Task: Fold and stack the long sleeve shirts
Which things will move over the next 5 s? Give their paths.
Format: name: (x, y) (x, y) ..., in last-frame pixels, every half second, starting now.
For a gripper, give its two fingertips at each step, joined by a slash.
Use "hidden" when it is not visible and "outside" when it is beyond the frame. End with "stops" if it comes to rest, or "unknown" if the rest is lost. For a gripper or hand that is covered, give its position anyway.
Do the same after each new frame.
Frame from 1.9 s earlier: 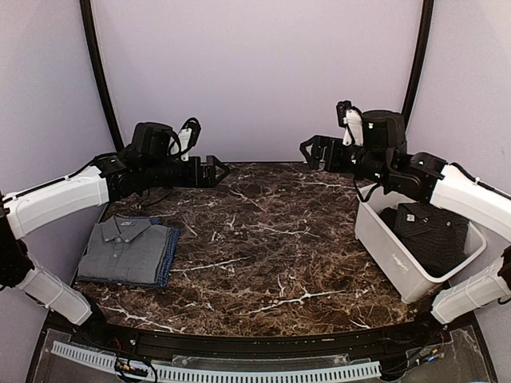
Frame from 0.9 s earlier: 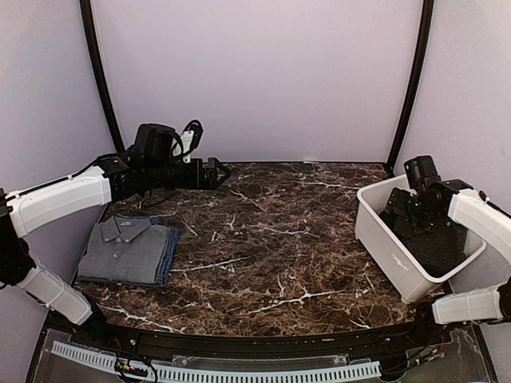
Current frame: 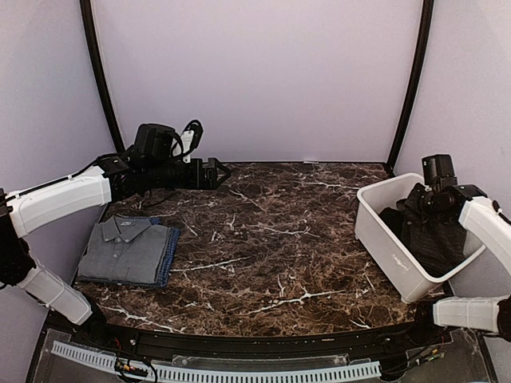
dark pinstriped long sleeve shirt: (432, 229) (397, 160) (325, 122) (269, 170) (260, 200) (265, 201) (267, 192) (271, 151) (250, 178) (247, 239) (247, 239)
robot's left gripper: (204, 174)/(230, 174) (206, 175)/(232, 174) (207, 165)/(231, 164) (202, 157)/(225, 156) (206, 165)/(229, 167) (227, 159)/(240, 167) (229, 150)/(229, 150) (198, 63)/(198, 63) (197, 85)/(197, 85) (189, 175)/(206, 169) (182, 176)/(207, 170)
robot's right gripper: (416, 204)/(416, 204) (404, 99)/(404, 99) (301, 8)/(301, 8) (277, 54)/(277, 54) (277, 89)/(277, 89) (283, 94)/(283, 94) (301, 87)/(301, 87) (346, 44)/(346, 44) (297, 82)/(297, 82) (289, 169)/(312, 168) (284, 214)/(296, 213)

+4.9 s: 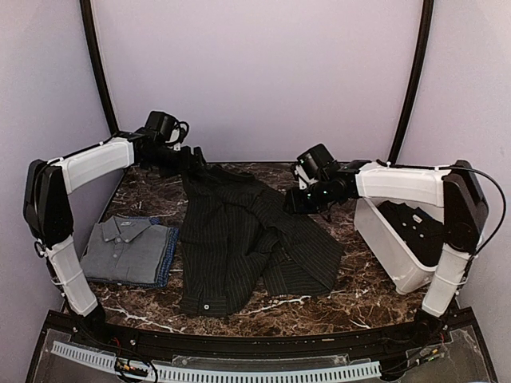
dark pinstriped long sleeve shirt: (247, 239) (247, 238) (248, 235) (249, 234) (249, 234) (253, 237) (260, 241) stops
robot's left gripper: (181, 172)/(206, 166) (212, 213)/(237, 209) (212, 227)/(237, 224) (205, 227)/(231, 224) (199, 217)/(225, 213) (199, 213)/(225, 209) (212, 219)/(236, 214) (219, 207)/(243, 202) (251, 224)/(266, 222) (259, 255)/(268, 255) (247, 270)/(256, 272)
robot's right gripper: (284, 208)/(297, 207) (286, 226)/(296, 226) (303, 200)/(317, 199) (287, 203)/(302, 200) (281, 254)/(294, 250) (282, 256)/(282, 256) (332, 272)/(332, 272) (303, 274)/(317, 270) (287, 193)/(294, 193) (275, 202)/(278, 203) (290, 199)/(294, 199)

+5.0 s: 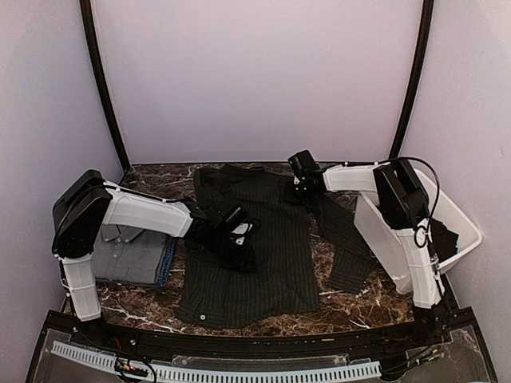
robot's left gripper: (247, 270)/(256, 272) (251, 274)/(261, 276) (229, 239)/(245, 239) (204, 279)/(221, 284) (211, 305)/(229, 315) (215, 309)/(229, 319) (216, 304)/(217, 305) (186, 233)/(187, 233) (130, 149)/(131, 148) (120, 125)/(121, 125) (122, 124)/(122, 124)
robot's right gripper: (290, 199)/(294, 199) (300, 189)/(305, 190) (291, 185)/(303, 185) (269, 200)/(286, 197) (261, 247)/(278, 241) (270, 291)/(288, 284) (281, 306)/(299, 299) (282, 316)/(299, 307) (295, 327)/(312, 316) (269, 309)/(288, 298) (224, 309)/(240, 299)

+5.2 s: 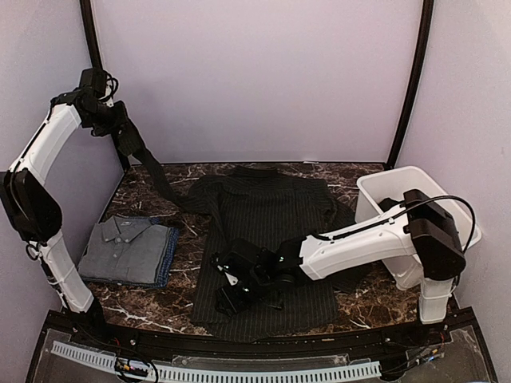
robot's left gripper: (123, 125)/(123, 125) (122, 123)/(122, 122) (125, 124)/(125, 124) (127, 124)/(128, 124) (130, 120)/(130, 120) (131, 101)/(132, 101) (141, 100)/(141, 100) (150, 110)/(150, 109) (180, 122)/(180, 122) (236, 198)/(236, 197) (233, 225)/(244, 224)
robot's right gripper: (217, 309)/(232, 301) (219, 314)/(231, 310) (219, 312)/(219, 312) (188, 297)/(188, 297) (169, 303)/(170, 302) (179, 292)/(197, 283) (240, 245)/(256, 244) (259, 228)/(274, 228) (264, 221)/(280, 221) (275, 206)/(293, 206) (266, 229)/(285, 228)

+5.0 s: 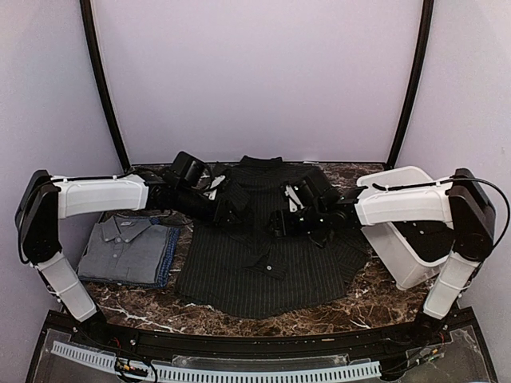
dark pinstriped long sleeve shirt: (266, 240) (266, 240) (266, 240) (266, 240) (266, 240) (266, 240) (264, 241) (271, 235) (281, 227) (284, 236) (284, 238)
robot's left gripper: (233, 225)/(244, 224) (195, 240)/(207, 239) (174, 261)/(186, 260) (171, 273)/(182, 271) (173, 285)/(183, 282) (177, 290)/(181, 289) (171, 291)/(171, 291) (177, 285)/(178, 285) (216, 285)/(216, 285) (237, 303)/(237, 303) (235, 303)/(245, 306)
robot's right gripper: (266, 229)/(285, 228) (258, 254)/(277, 249) (242, 270)/(258, 261) (249, 270)/(259, 265) (255, 262)/(255, 262) (261, 228)/(261, 228) (280, 170)/(280, 170) (292, 117)/(292, 117) (325, 102)/(325, 102) (339, 116)/(339, 116) (332, 134)/(332, 134)

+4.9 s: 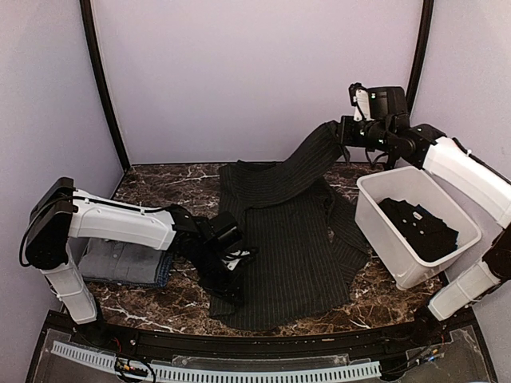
robot's left gripper: (238, 304)/(243, 305) (227, 261)/(239, 261) (221, 229)/(230, 226) (221, 229)/(230, 226) (215, 243)/(226, 239) (207, 252)/(218, 249) stops
robot's right gripper: (335, 128)/(335, 128) (300, 165)/(300, 165) (258, 225)/(258, 225) (238, 265)/(238, 265) (236, 268)/(248, 260) (230, 295)/(240, 285) (232, 292)/(241, 283) (235, 291)/(241, 285) (238, 286)/(238, 286) (244, 288)/(244, 288) (252, 305)/(252, 305)

